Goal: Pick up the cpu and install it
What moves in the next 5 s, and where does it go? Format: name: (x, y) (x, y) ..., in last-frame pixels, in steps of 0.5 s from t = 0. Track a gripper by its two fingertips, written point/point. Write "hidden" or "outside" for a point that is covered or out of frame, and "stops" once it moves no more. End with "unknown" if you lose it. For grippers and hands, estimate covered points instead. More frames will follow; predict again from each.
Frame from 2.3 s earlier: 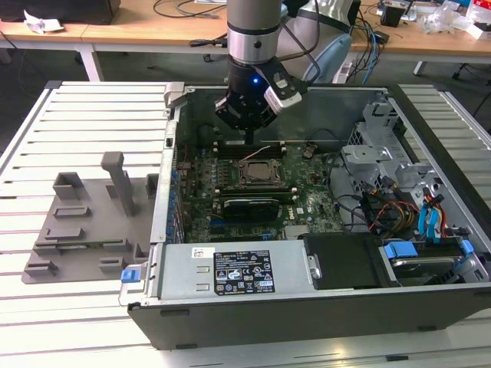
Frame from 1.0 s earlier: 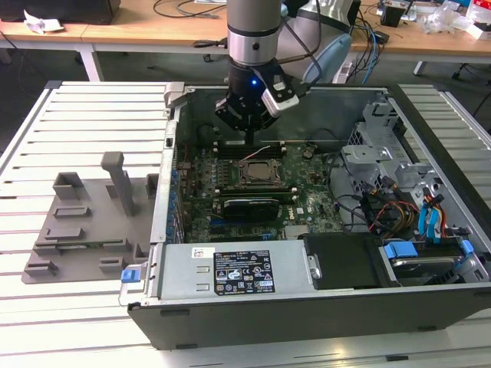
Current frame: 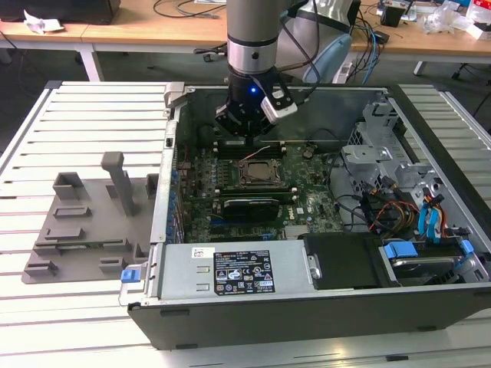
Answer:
gripper: (249, 150)/(248, 150) (248, 153)/(248, 153) (248, 156)/(248, 156) (248, 157)/(248, 157) (248, 158)/(247, 158) (248, 160)/(247, 160) (249, 158)/(248, 158) (254, 158)/(254, 158) (258, 160)/(258, 160) (261, 161)/(261, 161) (263, 162)/(263, 162)

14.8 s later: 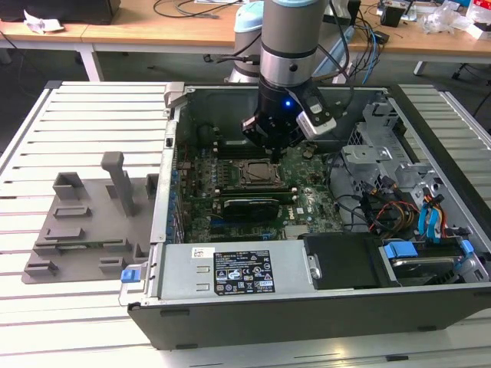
gripper: (274, 162)/(274, 162) (274, 164)/(274, 164) (275, 166)/(274, 166) (274, 171)/(274, 171) (267, 172)/(267, 172) (263, 169)/(262, 169) (260, 166)/(260, 166) (260, 168)/(260, 168) (260, 174)/(259, 174) (259, 178)/(259, 178) (254, 181)/(254, 181)

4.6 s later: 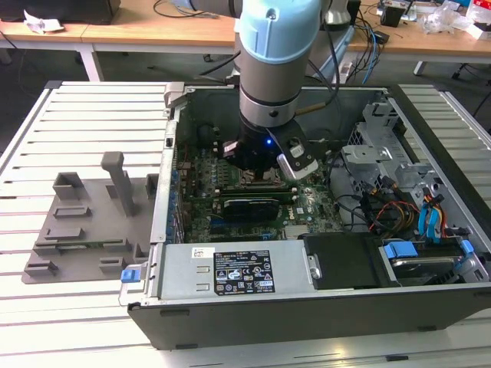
gripper: (258, 178)/(258, 178) (254, 181)/(253, 181) (253, 183)/(252, 183) (246, 185)/(246, 185) (240, 187)/(239, 187) (238, 188)/(238, 188) (236, 188)/(236, 188) (236, 187)/(236, 187) (237, 185)/(237, 185) (238, 184)/(238, 184) (241, 182)/(241, 182)

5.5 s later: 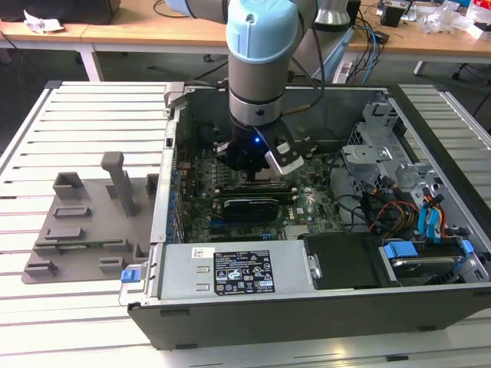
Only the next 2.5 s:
gripper: (250, 179)/(250, 179) (258, 176)/(258, 177) (265, 173)/(265, 173) (267, 170)/(267, 170) (268, 166)/(268, 166) (269, 162)/(268, 162)

